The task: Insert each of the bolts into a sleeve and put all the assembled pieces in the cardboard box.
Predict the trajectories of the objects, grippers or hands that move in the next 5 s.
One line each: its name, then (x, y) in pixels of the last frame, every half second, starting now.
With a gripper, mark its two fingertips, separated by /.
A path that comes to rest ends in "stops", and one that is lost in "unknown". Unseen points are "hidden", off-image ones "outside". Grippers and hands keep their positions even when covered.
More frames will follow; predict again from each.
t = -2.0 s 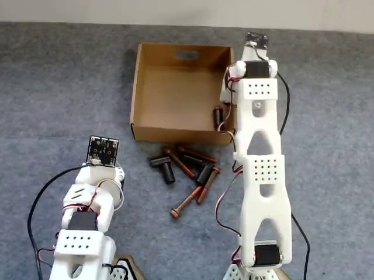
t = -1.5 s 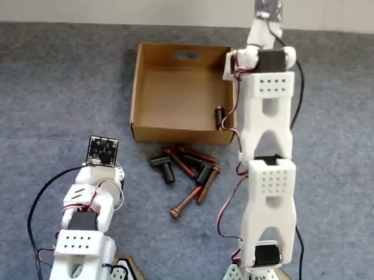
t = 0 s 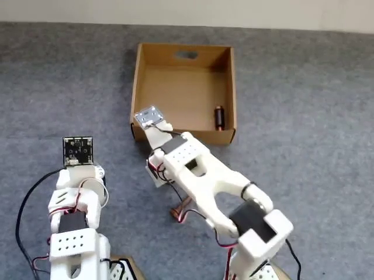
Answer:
black sleeve: hidden hidden hidden hidden hidden hidden (241, 174) (251, 172) (261, 171) (262, 171) (259, 171)
copper bolt: (186, 202) (186, 202) (186, 202) (186, 202) (186, 202) (186, 202) (186, 202) (186, 202) (186, 202) (186, 202) (169, 194)
left gripper: (89, 177)/(95, 177) (89, 177)/(95, 177) (89, 177)/(95, 177) (89, 177)/(95, 177) (89, 177)/(95, 177) (90, 177)/(95, 177) (89, 175)/(94, 175) (109, 171)/(115, 173) (160, 190)/(168, 200) (176, 199)/(184, 210) (164, 192)/(168, 199)
right gripper: (163, 180)/(176, 172) (178, 181)/(189, 175) (236, 200)/(247, 197) (251, 218)/(262, 215) (253, 224)/(264, 220) (253, 207)/(264, 204) (243, 183)/(254, 182) (245, 170)/(258, 170) (253, 169)/(268, 171) (254, 169)/(269, 171) (251, 168)/(266, 170)

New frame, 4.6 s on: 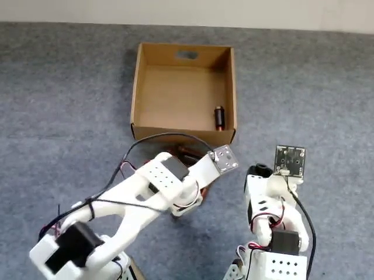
copper bolt: (186, 202) (165, 192) (148, 199) (137, 200) (137, 198) (138, 192) (139, 187) (139, 186) (140, 183) (139, 183) (131, 190)
left gripper: (177, 199)/(185, 210) (161, 190)/(164, 197) (141, 195)/(143, 203) (125, 190)/(128, 198) (121, 191)/(129, 197) (123, 191)/(134, 193) (120, 174)/(136, 171) (119, 183)/(134, 180) (129, 182)/(138, 177) (132, 181)/(139, 177) (128, 182)/(136, 183)

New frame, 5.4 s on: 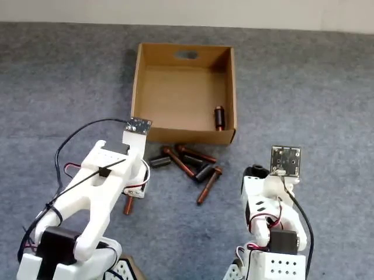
black sleeve: (257, 172) (257, 172) (257, 172) (257, 172) (257, 172) (256, 172) (255, 172) (245, 167) (222, 145) (216, 136) (216, 135)
copper bolt: (131, 194) (131, 194) (131, 194) (131, 194) (130, 189) (127, 178) (124, 167) (141, 148) (180, 115) (204, 107) (209, 106)
left gripper: (130, 184)/(138, 186) (130, 183)/(139, 185) (130, 182)/(139, 184) (130, 181)/(139, 183) (128, 176)/(137, 177) (124, 164)/(133, 165) (120, 152)/(129, 153) (136, 132)/(148, 136) (174, 103)/(187, 108) (198, 97)/(212, 103) (204, 95)/(218, 102)
right gripper: (250, 169)/(264, 171) (250, 169)/(264, 171) (250, 169)/(264, 171) (250, 169)/(264, 171) (249, 169)/(264, 171) (248, 169)/(263, 171) (247, 169)/(262, 171) (237, 163)/(252, 164) (214, 142)/(229, 140) (208, 134)/(223, 131) (207, 134)/(223, 129)

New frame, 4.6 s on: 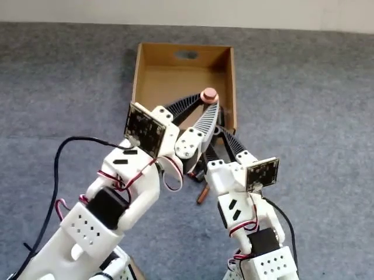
black sleeve: (216, 135) (216, 135) hidden hidden hidden hidden (208, 134) (206, 137) stops
copper bolt: (208, 107) (210, 106) (224, 110) (220, 110) (218, 112) (212, 121) (208, 129) (206, 135) stops
left gripper: (202, 97)/(217, 103) (204, 95)/(219, 101) (220, 100)/(234, 107) (216, 100)/(230, 105) (214, 103)/(227, 108) (208, 113)/(221, 117) (203, 121)/(216, 125) (198, 127)/(222, 136) (185, 118)/(201, 122) (128, 123)/(134, 123) (97, 142)/(103, 142)
right gripper: (207, 134)/(223, 129) (207, 134)/(223, 129) (207, 134)/(223, 129) (207, 134)/(223, 130) (207, 134)/(223, 130) (206, 133)/(221, 130) (202, 133)/(217, 131) stops

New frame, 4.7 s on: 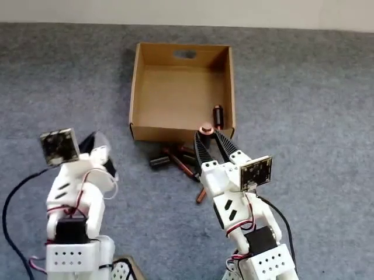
black sleeve: (205, 138) (209, 138) (214, 139) (216, 139) hidden hidden hidden hidden hidden hidden (208, 118)
copper bolt: (205, 137) (209, 137) (214, 137) (211, 127) (197, 101) (191, 93) (202, 108) (204, 112) (206, 115) (207, 117) (208, 119)
left gripper: (94, 132)/(99, 132) (99, 148)/(105, 148) (104, 163)/(110, 164) (108, 173)/(114, 174) stops
right gripper: (198, 134)/(214, 132) (201, 135)/(219, 133) (205, 135)/(223, 133) (202, 125)/(220, 123) (190, 99)/(204, 97) (187, 92)/(198, 90) (198, 108)/(209, 106) (198, 112)/(210, 111) (200, 117)/(212, 115) (201, 119)/(213, 118) (202, 122)/(214, 120)

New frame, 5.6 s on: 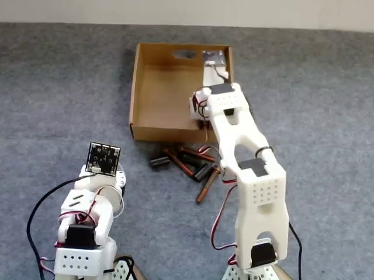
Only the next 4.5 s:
left gripper: (109, 174)/(115, 175) (109, 174)/(115, 175) (109, 174)/(115, 175) (95, 169)/(101, 169) (71, 161)/(77, 160) (61, 157)/(66, 156) stops
right gripper: (199, 123)/(214, 121) (206, 107)/(220, 106) (212, 98)/(229, 98) (200, 121)/(217, 117) (176, 159)/(190, 152) (161, 172)/(173, 163) (151, 168)/(164, 157) (157, 171)/(165, 164) (190, 175)/(200, 169) (223, 185)/(233, 180)

